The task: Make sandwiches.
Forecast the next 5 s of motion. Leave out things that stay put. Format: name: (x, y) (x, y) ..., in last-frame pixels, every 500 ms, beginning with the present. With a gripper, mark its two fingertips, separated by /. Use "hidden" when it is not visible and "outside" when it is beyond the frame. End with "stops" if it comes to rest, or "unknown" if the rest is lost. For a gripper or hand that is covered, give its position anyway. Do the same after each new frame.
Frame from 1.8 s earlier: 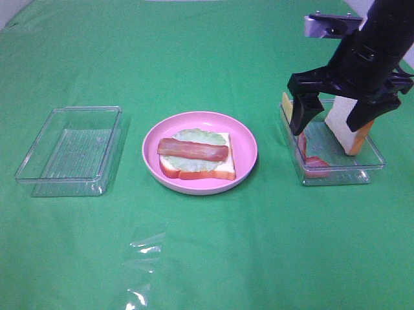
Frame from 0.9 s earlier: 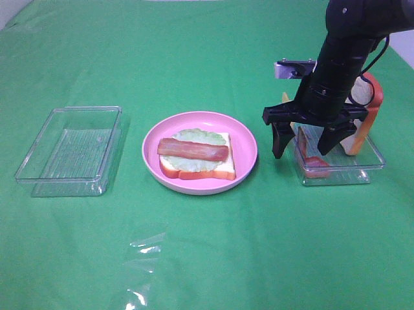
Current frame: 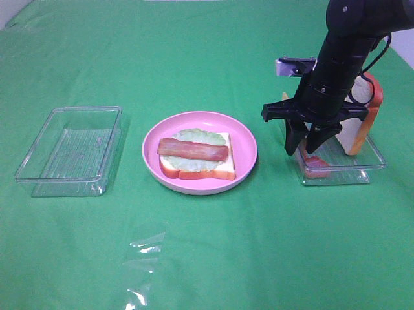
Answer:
bacon strip: (308, 155) (309, 155) (309, 155) (309, 154) (309, 151) (288, 121) (218, 88) (164, 97) (156, 125) (171, 141) (186, 148)
black robot gripper: (290, 155)/(310, 154) (296, 153)/(303, 151) (296, 153)/(303, 151) (297, 151)/(303, 149) (298, 148)/(303, 146) (286, 112)/(291, 112) (220, 74)/(225, 77) (165, 83)/(169, 88) (155, 112)/(159, 117) (177, 129)/(182, 133) (201, 137)/(205, 141)

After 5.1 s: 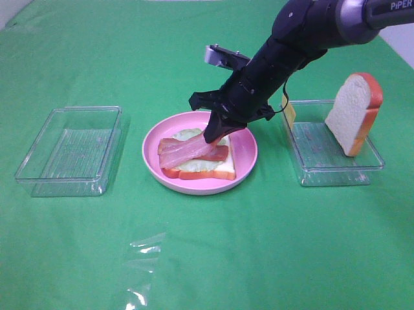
yellow cheese slice: (288, 115) (288, 115) (288, 115) (288, 115) (288, 115) (288, 115) (288, 116) (289, 117) (279, 109) (257, 92) (230, 87)
black robot gripper: (206, 139)/(210, 143) (198, 121)/(243, 120) (226, 112)/(277, 109) (257, 103)/(311, 100) (262, 106)/(309, 105) (266, 110)/(304, 111) (274, 113)/(298, 114) (285, 115)/(291, 114) (277, 106)/(281, 106) (257, 84)/(262, 88) (230, 76)/(235, 82)

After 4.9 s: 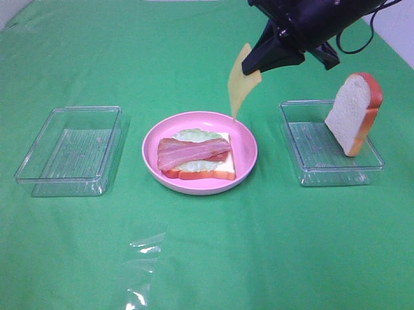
yellow cheese slice: (242, 79) (198, 106) (168, 129) (181, 139) (189, 145) (197, 150) stops
black robot gripper: (243, 68)/(247, 74) (196, 96)/(200, 102) (168, 119)/(172, 125) (187, 129)/(191, 134) (195, 137)/(209, 142) (197, 132)/(243, 140) (237, 82)/(292, 85) (307, 55)/(366, 58) (342, 79)/(400, 86) (337, 99)/(390, 105) (344, 107)/(383, 111)

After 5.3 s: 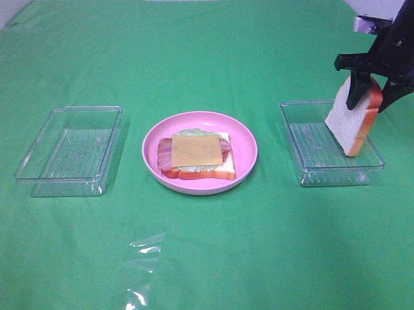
white bread slice: (354, 114) (354, 114) (354, 113) (346, 79) (287, 77) (217, 95) (186, 122) (192, 131) (196, 137) (199, 140) (199, 140)
black robot gripper: (350, 110)/(379, 112) (354, 109)/(377, 109) (357, 108)/(375, 107) (351, 74)/(370, 74) (298, 71)/(315, 79) (225, 91)/(241, 101) (191, 117)/(207, 127) (192, 125)/(210, 139) (204, 120)/(234, 140) (229, 113)/(272, 130) outside

